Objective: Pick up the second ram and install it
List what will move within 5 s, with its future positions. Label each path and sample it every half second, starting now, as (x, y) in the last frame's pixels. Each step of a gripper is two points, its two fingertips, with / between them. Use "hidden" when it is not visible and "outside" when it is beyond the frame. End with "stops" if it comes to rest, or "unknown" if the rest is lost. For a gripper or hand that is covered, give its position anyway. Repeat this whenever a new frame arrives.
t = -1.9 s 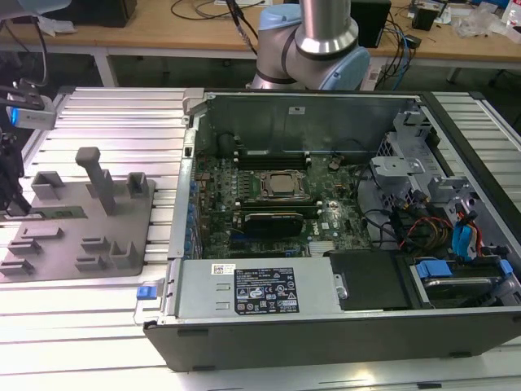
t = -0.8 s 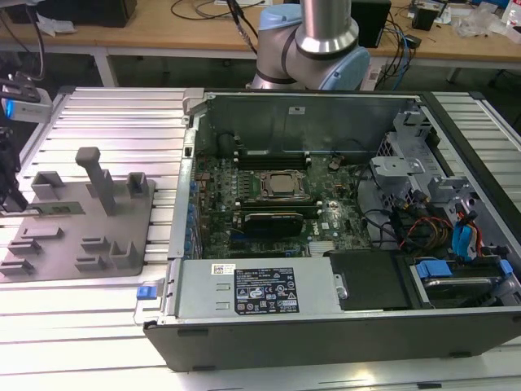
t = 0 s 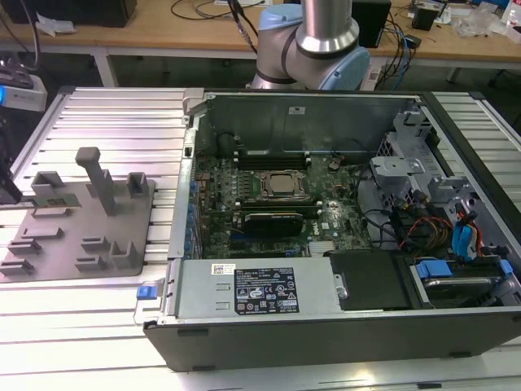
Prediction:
green RAM stick: (28, 201) (25, 198) (23, 194) (21, 190) (19, 186) (16, 183) (12, 179) (9, 174) (5, 169) (2, 164) (0, 158)
gripper: (6, 214)/(6, 214) (3, 210)/(3, 210) (0, 205)/(0, 205) outside outside outside outside outside outside outside outside

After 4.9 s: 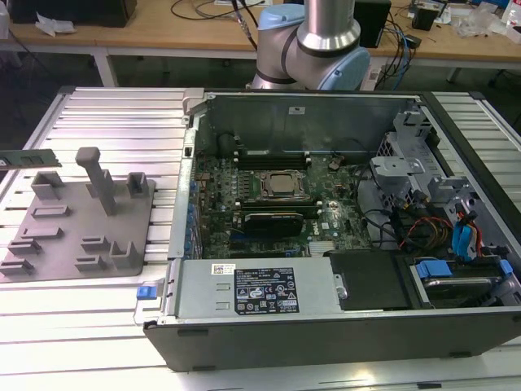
green RAM stick: (0, 160) (0, 152) (0, 145) (0, 142) (0, 141) (1, 141) (7, 141) (19, 141) (30, 141) (42, 141) (64, 141)
gripper: outside outside outside outside outside outside outside outside (10, 154)/(10, 154) (23, 154)/(23, 154) (45, 154)/(45, 154)

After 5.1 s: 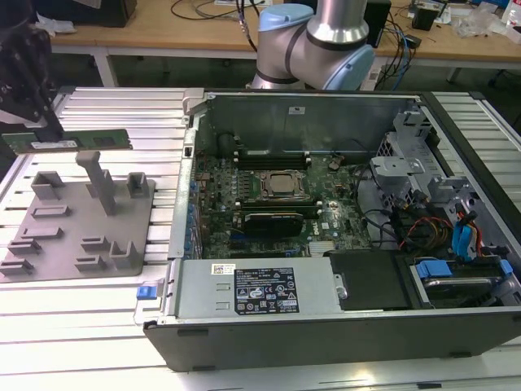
green RAM stick: (68, 141) (81, 141) (92, 141) (101, 141) (113, 141) (130, 141) (141, 141) (154, 142) (182, 142) (205, 143) (221, 143)
gripper: (48, 154)/(48, 154) (61, 154)/(61, 154) (74, 154)/(74, 154) (84, 154)/(84, 154) (92, 154)/(92, 154) (109, 154)/(109, 154) (122, 154)/(122, 154) (137, 154)/(137, 154) (163, 155)/(163, 155) (191, 155)/(191, 155) (208, 155)/(208, 155)

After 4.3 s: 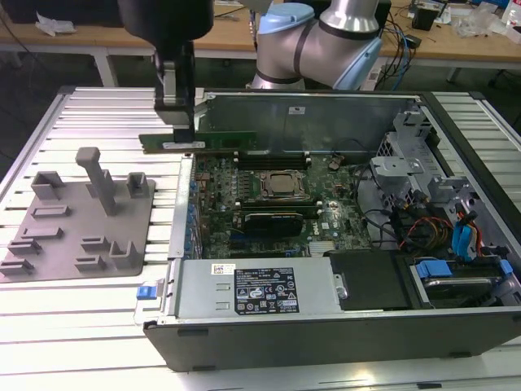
green RAM stick: (199, 143) (215, 143) (231, 143) (247, 143) (263, 143) (267, 147) (270, 150) (274, 153) (278, 156) (279, 159) (278, 160)
gripper: (181, 155)/(181, 155) (202, 155)/(202, 155) (216, 155)/(216, 155) (230, 155)/(230, 155) (245, 156)/(245, 156) (259, 159)/(259, 159) (266, 163)/(266, 163) (266, 164)/(266, 164) (265, 168)/(265, 168) stops

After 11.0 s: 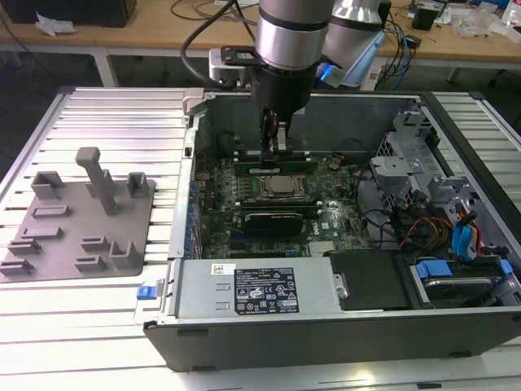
green RAM stick: (275, 169) (275, 172) (274, 175) (273, 178) (273, 180) (273, 182) (273, 185) (273, 187) (274, 190) (276, 192) (278, 195)
gripper: (261, 179)/(261, 179) (261, 182)/(261, 182) (260, 185)/(260, 185) (260, 187)/(260, 187) (259, 191)/(259, 191) (259, 194)/(259, 194) (259, 195)/(259, 195) (259, 195)/(259, 195) (260, 198)/(260, 198) (261, 200)/(261, 200) (265, 203)/(265, 203)

